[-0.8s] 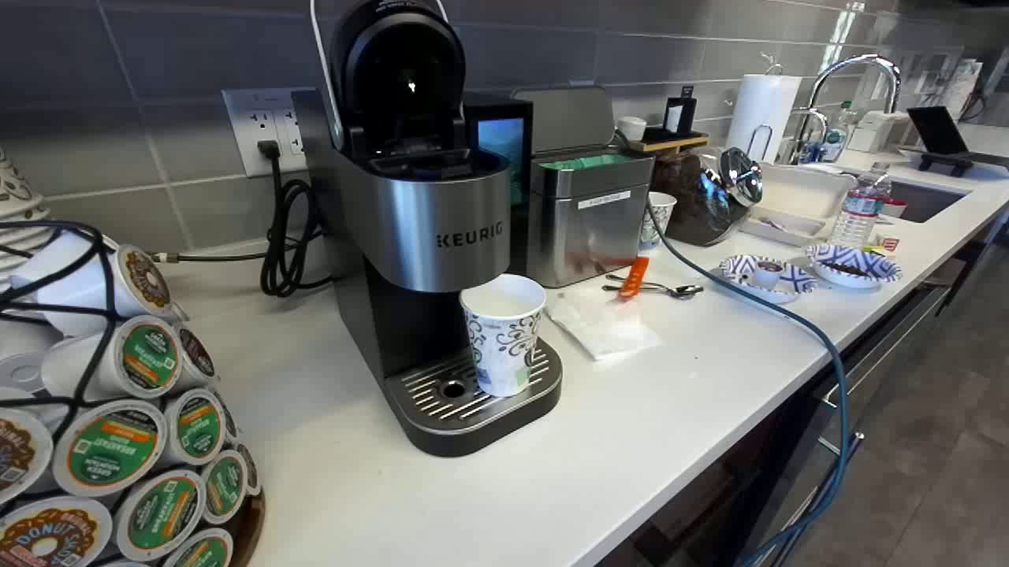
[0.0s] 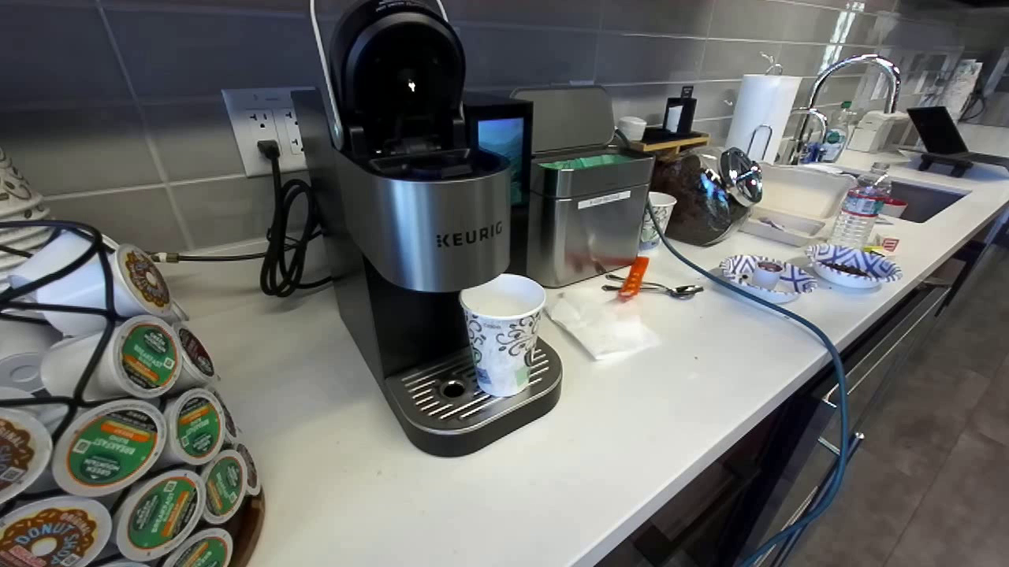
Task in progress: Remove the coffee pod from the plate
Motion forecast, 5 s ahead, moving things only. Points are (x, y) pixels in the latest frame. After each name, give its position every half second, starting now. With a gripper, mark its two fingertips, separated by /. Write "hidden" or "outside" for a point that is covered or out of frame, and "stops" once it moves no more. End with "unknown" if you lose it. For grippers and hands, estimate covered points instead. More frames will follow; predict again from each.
white coffee pod: (766, 274) (766, 274) (766, 274) (766, 274) (766, 274) (766, 274) (775, 269) (787, 263) (798, 258) (787, 277) (780, 310)
black robot gripper: outside (873, 222)/(912, 219) (774, 250)/(821, 243) (768, 262)/(814, 254) (762, 269)/(802, 261) (756, 274)/(789, 268) (768, 269)/(792, 262) (783, 260)/(798, 253) (799, 252)/(805, 244) (789, 271)/(793, 262) (784, 308)/(784, 293)

